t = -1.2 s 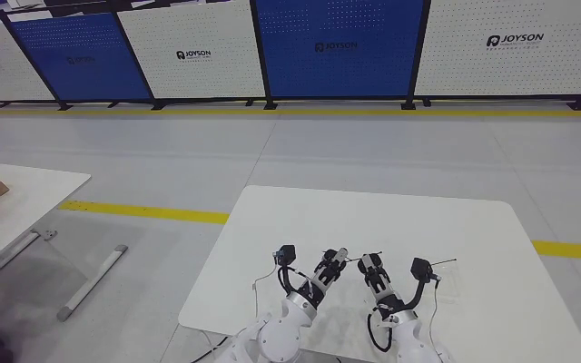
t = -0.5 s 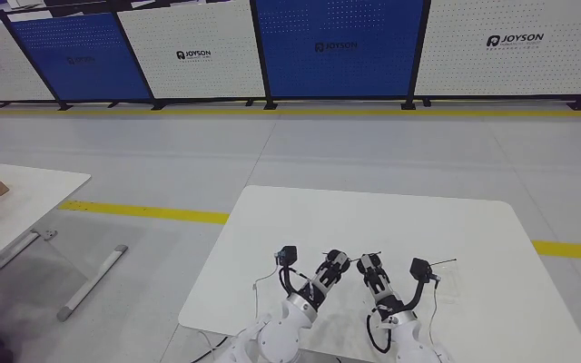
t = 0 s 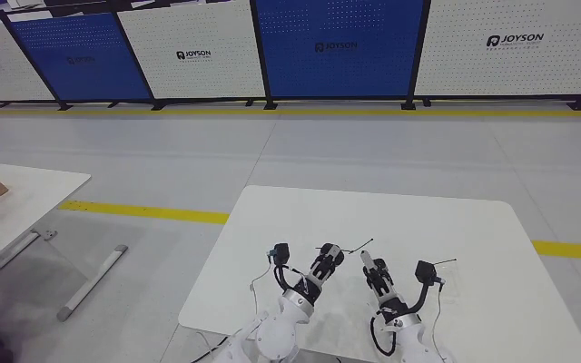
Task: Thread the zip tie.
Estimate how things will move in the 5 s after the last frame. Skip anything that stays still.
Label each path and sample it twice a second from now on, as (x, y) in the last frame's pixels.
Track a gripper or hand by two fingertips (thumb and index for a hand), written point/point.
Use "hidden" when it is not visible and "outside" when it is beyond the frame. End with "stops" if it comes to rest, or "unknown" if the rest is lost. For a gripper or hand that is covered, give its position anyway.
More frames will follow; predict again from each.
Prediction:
black zip tie 1: (334, 250) (335, 249) (336, 248) (337, 248) (340, 250) (343, 255) (343, 255) (345, 258) stops
black zip tie 2: (360, 247) (363, 246) (364, 244) (365, 241) (368, 245) (370, 251) (371, 252) (373, 257) (373, 258) (369, 257) (365, 260)
robot's left gripper: (338, 244)/(338, 244) (339, 243)/(339, 243) (339, 241)/(339, 240) (340, 241)/(340, 241) (343, 245)/(343, 244) (346, 250)/(346, 249) (347, 250)/(347, 250) (349, 253)/(349, 253) stops
robot's right gripper: (362, 252)/(370, 261) (367, 255)/(381, 271) (361, 259)/(389, 273) (358, 262)/(397, 270) (349, 263)/(380, 265) (355, 262)/(363, 262) (351, 262)/(367, 262) (354, 261)/(364, 260) (355, 262)/(361, 261) (356, 261)/(357, 261) (355, 262)/(356, 262)

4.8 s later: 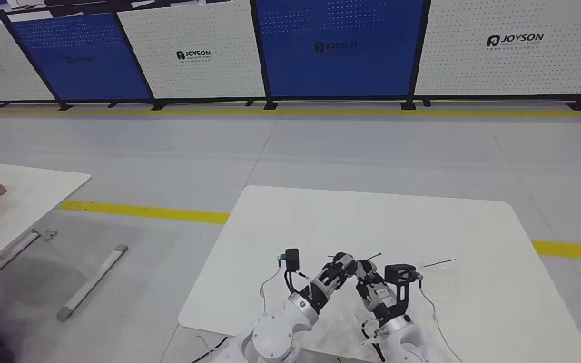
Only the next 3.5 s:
black zip tie 1: (347, 259) (347, 258) (346, 258) (344, 257) (340, 250) (316, 242) (304, 241) (298, 242)
black zip tie 2: (367, 260) (361, 261) (359, 265) (357, 266) (355, 258) (331, 250) (318, 250) (311, 250)
robot's left gripper: (352, 254)/(352, 254) (352, 252)/(352, 252) (351, 252)/(351, 252) (351, 254)/(351, 254) (344, 248)/(344, 248) (321, 236)/(321, 236) (299, 238)/(299, 238) (299, 238)/(299, 238)
robot's right gripper: (356, 261)/(356, 261) (356, 262)/(356, 262) (355, 263)/(356, 262) (354, 263)/(354, 263) (355, 262)/(356, 262) (410, 270)/(438, 272) (484, 278)/(492, 287) (484, 278)/(492, 286)

